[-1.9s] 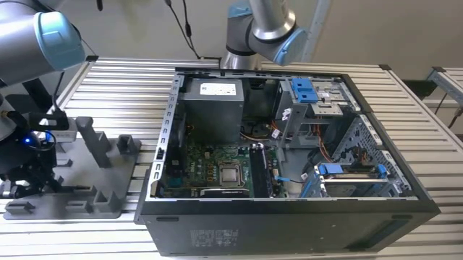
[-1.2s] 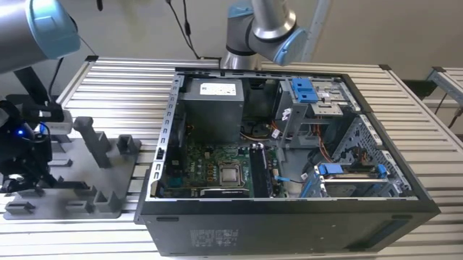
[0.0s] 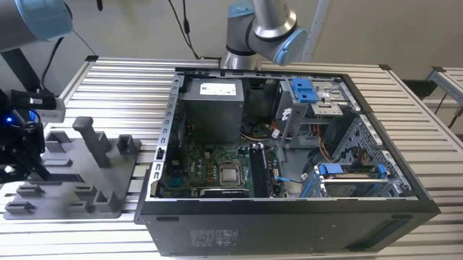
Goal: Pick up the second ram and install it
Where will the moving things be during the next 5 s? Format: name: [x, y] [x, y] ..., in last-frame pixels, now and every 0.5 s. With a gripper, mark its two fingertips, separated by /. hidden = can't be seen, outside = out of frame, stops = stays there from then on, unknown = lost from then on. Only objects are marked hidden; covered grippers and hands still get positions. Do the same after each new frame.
RAM stick: [43, 178] [41, 176] [40, 175] [38, 173] [37, 172] [36, 171] [35, 170] [34, 169] [33, 168] [32, 166] [30, 165]
gripper: [44, 179]/[43, 181] [42, 177]/[41, 179] [41, 176]/[40, 178] [39, 175]/[38, 177] [38, 173]/[37, 175] [37, 172]/[36, 174] [36, 172]/[35, 174] [35, 171]/[34, 173] [33, 170]/[32, 171] [31, 167]/[30, 169] [29, 166]/[28, 168]

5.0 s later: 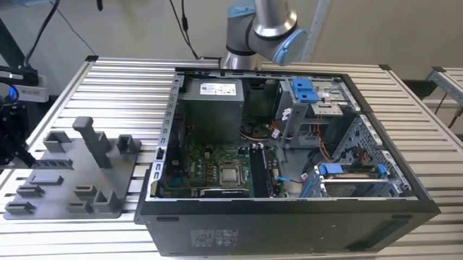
RAM stick: [30, 165] [29, 164] [28, 162] [26, 160] [25, 159] [24, 157] [22, 155] [20, 153] [18, 151] [17, 149] [14, 147]
gripper: [29, 166]/[28, 168] [28, 164]/[27, 166] [26, 163]/[25, 165] [25, 161]/[24, 163] [24, 160]/[22, 162] [22, 159]/[21, 161] [20, 157]/[19, 159] [18, 155]/[17, 157] [16, 153]/[15, 155] [14, 151]/[13, 153] [12, 149]/[10, 150]

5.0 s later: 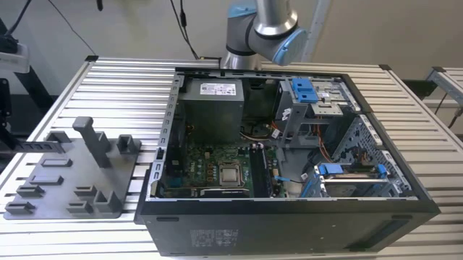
RAM stick: [14, 147] [12, 145] [9, 142] [6, 139] [3, 136] [2, 133] [1, 130] [0, 126] stops
gripper: [12, 149]/[10, 150] [10, 146]/[8, 148] [7, 144]/[5, 146] [4, 141]/[3, 143] [1, 138]/outside outside outside outside outside stops

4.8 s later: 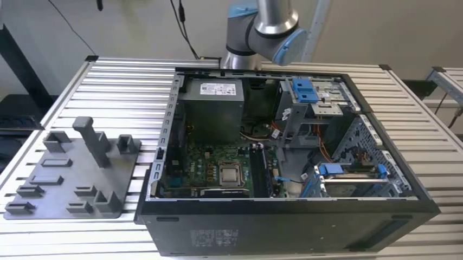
RAM stick: [0, 123] [2, 123] [7, 123] [17, 123] [26, 123] [36, 123] [47, 123] [58, 123] [69, 123] [80, 123] [91, 123]
gripper: outside outside [2, 123]/[0, 125] [12, 123]/[10, 125] [21, 123]/[20, 125] [31, 123]/[29, 125] [41, 123]/[39, 125] [51, 123]/[50, 124] [64, 122]/[63, 124] [75, 122]/[74, 124] [86, 122]/[85, 124]

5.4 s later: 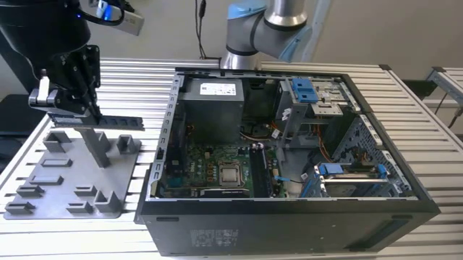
RAM stick: [97, 122] [103, 122] [109, 122] [116, 122] [125, 122] [134, 122] [143, 121] [153, 121] [165, 121] [177, 121] [187, 122]
gripper: [93, 122]/[92, 124] [99, 122]/[99, 124] [105, 122]/[105, 124] [112, 122]/[111, 124] [123, 122]/[123, 124] [131, 122]/[131, 124] [140, 122]/[140, 123] [150, 122]/[150, 123] [162, 121]/[161, 123] [173, 121]/[173, 123] [185, 121]/[185, 123]

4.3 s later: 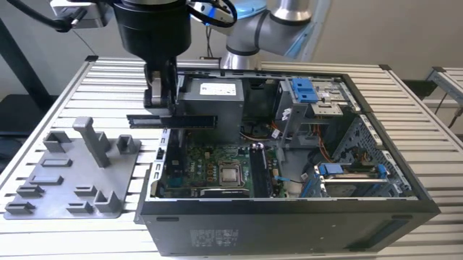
RAM stick: [172, 121] [183, 122] [194, 122] [205, 122] [216, 122] [227, 122] [238, 122] [249, 122] [259, 122] [268, 122] [276, 123]
gripper: [169, 121]/[169, 123] [180, 121]/[180, 123] [191, 121]/[191, 123] [202, 121]/[202, 123] [213, 121]/[213, 123] [224, 121]/[224, 123] [234, 121]/[235, 123] [245, 121]/[245, 123] [255, 121]/[256, 123] [265, 121]/[265, 123] [271, 121]/[272, 123]

